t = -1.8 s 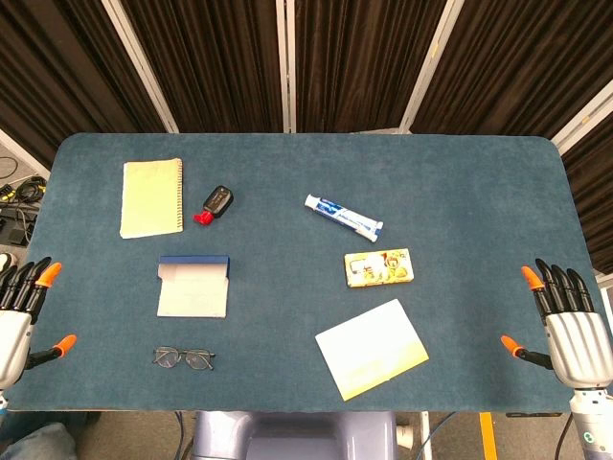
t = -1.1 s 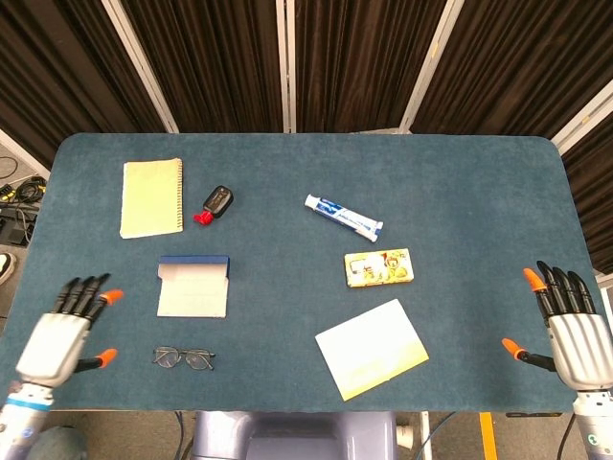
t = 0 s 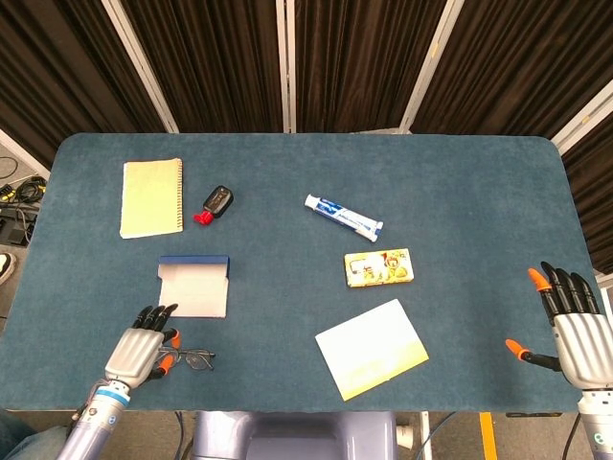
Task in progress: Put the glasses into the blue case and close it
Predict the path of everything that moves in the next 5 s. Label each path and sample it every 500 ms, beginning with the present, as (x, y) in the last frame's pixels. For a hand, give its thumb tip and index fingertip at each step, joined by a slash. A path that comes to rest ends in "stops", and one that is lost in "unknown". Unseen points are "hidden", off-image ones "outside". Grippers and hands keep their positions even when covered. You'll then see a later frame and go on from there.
thin-framed glasses: (184, 358) (184, 358) (184, 359) (185, 358) (191, 342) (197, 294) (195, 285) (194, 278) (194, 276) (196, 274) (197, 270)
left robot hand: (171, 356)/(176, 345) (176, 358)/(180, 348) (179, 358)/(182, 351) (180, 354)/(183, 350) (185, 339)/(188, 335) (191, 292)/(193, 288) (190, 283)/(192, 279) (189, 279)/(192, 266) (191, 283)/(194, 242) (196, 280)/(198, 223) (198, 270)/(200, 214)
right robot hand: (508, 340)/(530, 269) (508, 340)/(531, 269) (508, 339)/(531, 269) (507, 340)/(529, 269) (506, 340)/(528, 269) (506, 337)/(529, 267) (507, 336)/(531, 267) (508, 335)/(532, 266) (510, 335)/(534, 265) (512, 332)/(537, 262) (514, 329)/(539, 260)

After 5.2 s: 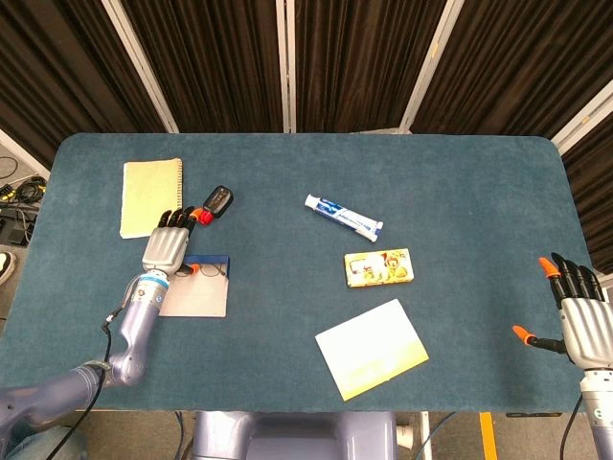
blue glasses case: (193, 287) (193, 287) (193, 287) (193, 287) (193, 287) (193, 287) (193, 286) (194, 282) (195, 274) (195, 272) (195, 280)
left robot hand: (197, 265)/(201, 210) (194, 280)/(199, 221) (180, 312)/(190, 256) (187, 321)/(199, 273) (193, 318)/(204, 272) (193, 318)/(202, 274) (193, 318)/(203, 278) (192, 313)/(200, 279) (190, 299)/(197, 272) (188, 298)/(195, 279) (189, 304)/(193, 294)

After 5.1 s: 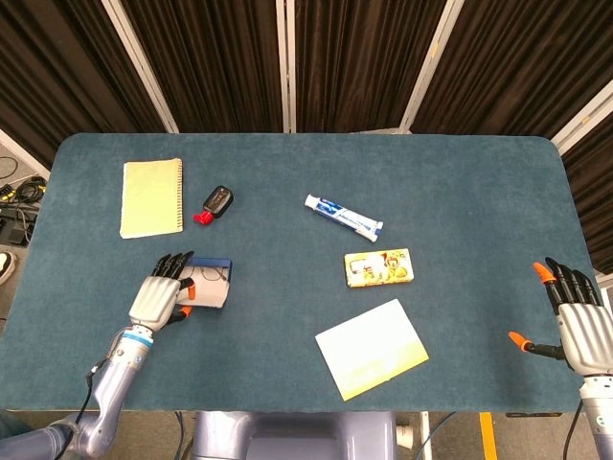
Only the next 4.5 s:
thin-framed glasses: (199, 271) (196, 295) (198, 297) (201, 291) hidden hidden hidden hidden hidden hidden
blue glasses case: (195, 282) (194, 302) (196, 299) (200, 291) (200, 288) (200, 288) (200, 291) (198, 297) (195, 299) (193, 299)
left robot hand: (190, 306)/(193, 297) (178, 324)/(180, 316) (184, 316)/(185, 312) (190, 303)/(191, 297) (195, 291)/(198, 271) (197, 299)/(204, 239) (197, 310)/(206, 260) (200, 315)/(208, 284) (198, 316)/(207, 281) (174, 304)/(179, 248)

